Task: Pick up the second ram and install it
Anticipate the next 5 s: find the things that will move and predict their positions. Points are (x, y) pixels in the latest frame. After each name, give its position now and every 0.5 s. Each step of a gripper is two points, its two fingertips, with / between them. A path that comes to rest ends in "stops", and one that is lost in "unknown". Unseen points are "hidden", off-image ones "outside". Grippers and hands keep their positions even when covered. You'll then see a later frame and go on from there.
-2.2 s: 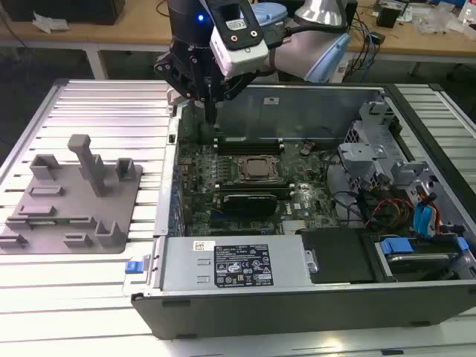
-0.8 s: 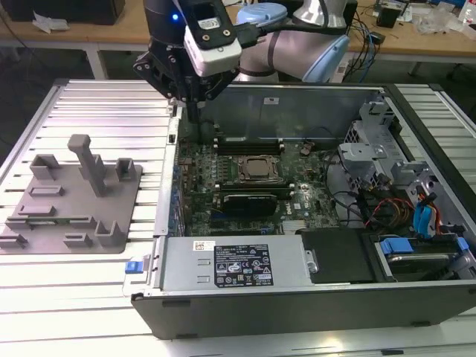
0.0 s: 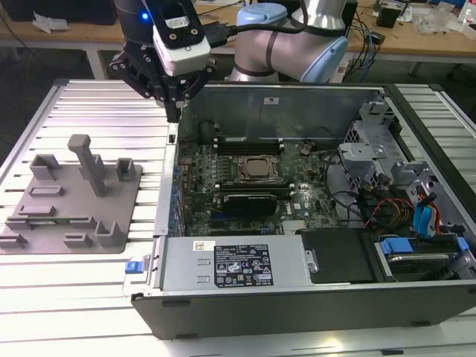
gripper: (175, 133)/(175, 133) (166, 133)/(166, 133) (161, 133)/(161, 133) (147, 133)/(147, 133) (132, 134)/(132, 134) (112, 138)/(112, 138) (91, 142)/(91, 142) (76, 146)/(76, 146) (60, 153)/(60, 153) (49, 162)/(49, 162) (43, 170)/(43, 170)

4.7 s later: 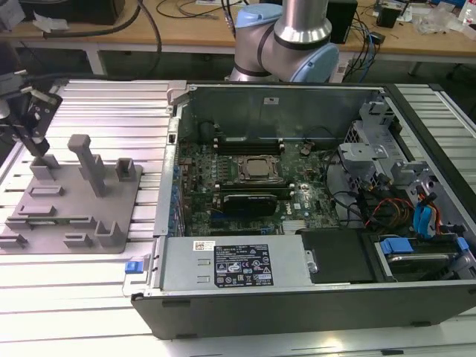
gripper: (45, 167)/(45, 167) (42, 172)/(42, 172) (39, 181)/(39, 181) (37, 186)/(37, 186) (37, 190)/(37, 190) (38, 193)/(38, 193) stops

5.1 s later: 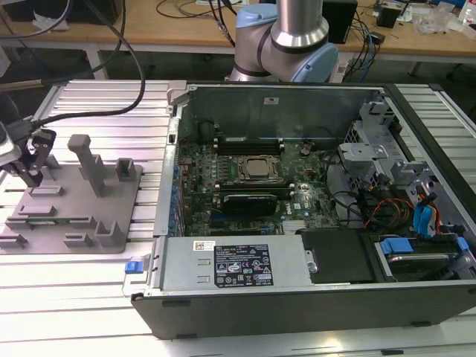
gripper: (39, 195)/(39, 195) (39, 197)/(39, 197) (39, 198)/(39, 198) (38, 198)/(38, 198) (38, 199)/(38, 199) (38, 200)/(38, 200) (38, 201)/(38, 201) (38, 203)/(38, 203) (38, 204)/(38, 204) (38, 207)/(38, 207) (39, 212)/(39, 212)

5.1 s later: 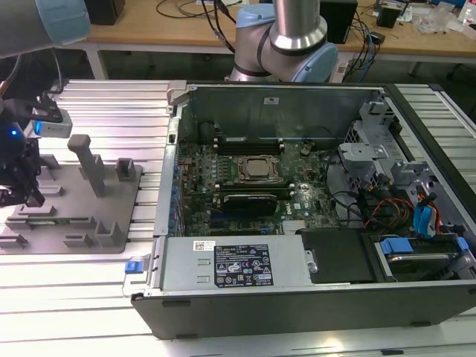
gripper: (39, 213)/(39, 213) (39, 219)/(39, 219) (40, 225)/(40, 225) (41, 227)/(41, 227) (42, 225)/(40, 229) (43, 221)/(39, 234) (45, 224)/(42, 237) (46, 224)/(42, 237) (46, 225)/(43, 235) (45, 228)/(44, 232) (44, 230)/(44, 230)

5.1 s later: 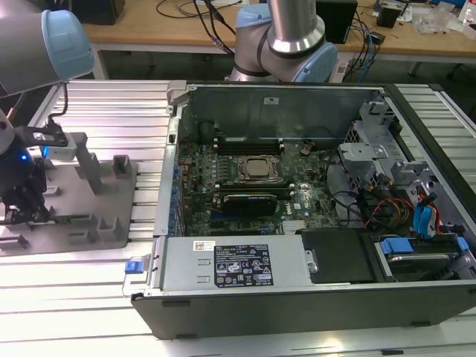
green RAM stick: (49, 220) (49, 219) (48, 218) (46, 216) (44, 213) (43, 211) (38, 204) (34, 196) (25, 183) (16, 168) (8, 154)
gripper: (44, 230)/(44, 230) (45, 230)/(45, 230) (41, 225)/(41, 225) (41, 225)/(41, 225) (41, 225)/(41, 225) (38, 221)/(38, 221) (34, 216)/(34, 216) (28, 206)/(28, 206) (22, 197)/(22, 197) (12, 182)/(12, 182) (2, 167)/(2, 167)

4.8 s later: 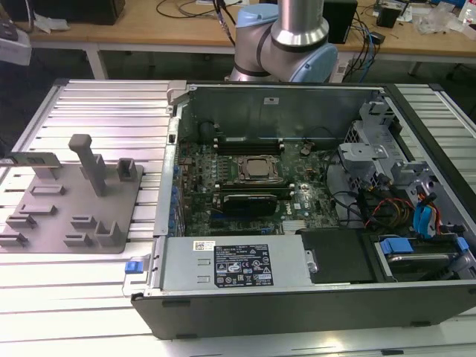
green RAM stick: (10, 160) (4, 146) (0, 136) (0, 132) (0, 127) (16, 126) (31, 125) (55, 125) (78, 124) (102, 124) (109, 124)
gripper: (7, 175)/(7, 175) outside outside outside outside (14, 139)/(14, 139) (30, 137)/(30, 137) (35, 136)/(35, 136) (60, 136)/(60, 136) (96, 136)/(96, 136) (118, 135)/(118, 135)

